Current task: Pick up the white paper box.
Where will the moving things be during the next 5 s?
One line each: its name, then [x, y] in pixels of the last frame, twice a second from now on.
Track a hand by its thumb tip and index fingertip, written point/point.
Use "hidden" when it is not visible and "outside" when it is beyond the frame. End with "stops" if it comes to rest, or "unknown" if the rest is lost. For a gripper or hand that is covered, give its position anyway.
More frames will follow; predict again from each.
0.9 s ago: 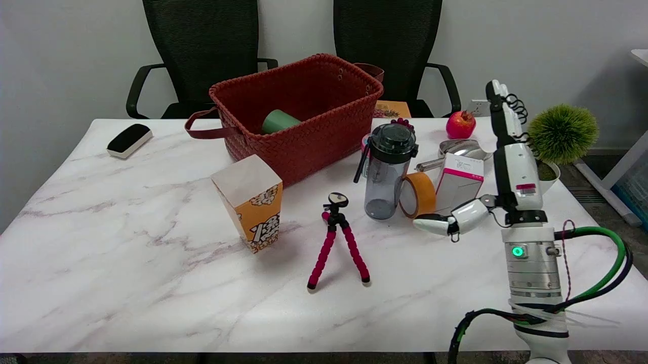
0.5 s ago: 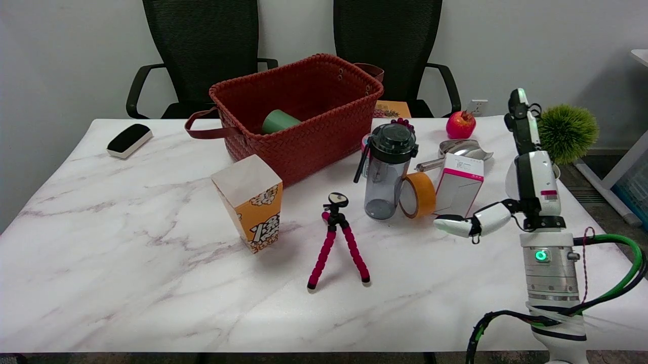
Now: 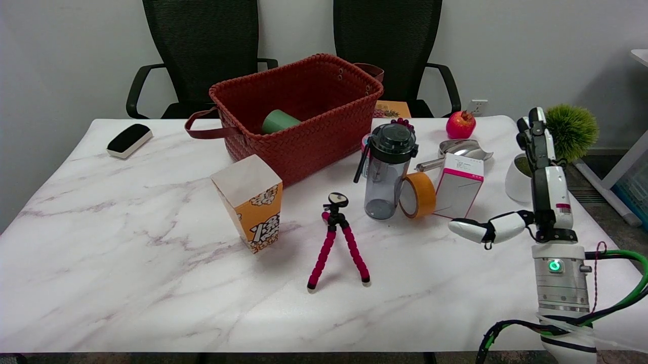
five-fingered robot hand: [450, 224]/[537, 108] [448, 219]/[523, 118] [456, 214]/[518, 126] [460, 208]/[514, 127] [455, 210]/[504, 132] [451, 213]/[494, 139] [445, 213]/[486, 143] [439, 211]/[481, 144] [434, 208]/[477, 146] [435, 202]/[473, 146] [438, 202]/[465, 148]

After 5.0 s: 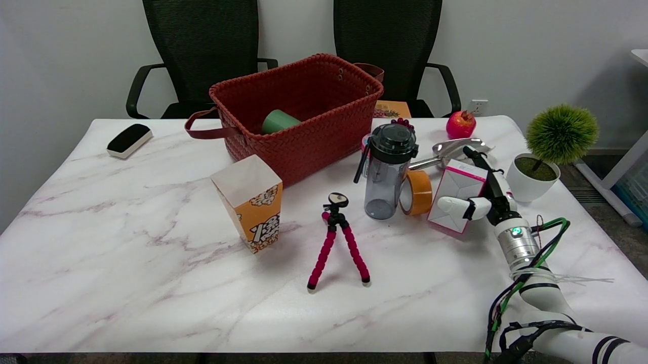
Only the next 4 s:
white paper box with pink stripe: [458, 196] [458, 198] [457, 199] [457, 200] [458, 201] [460, 201] [462, 194] [465, 168] [467, 153]
five-fingered robot hand: [438, 202]/[465, 148] [441, 204]/[463, 145] [442, 204]/[464, 142] [442, 204]/[464, 139] [444, 202]/[462, 141] [446, 189]/[453, 157] [448, 182]/[449, 154] [448, 160]/[454, 126] [449, 147]/[457, 109]

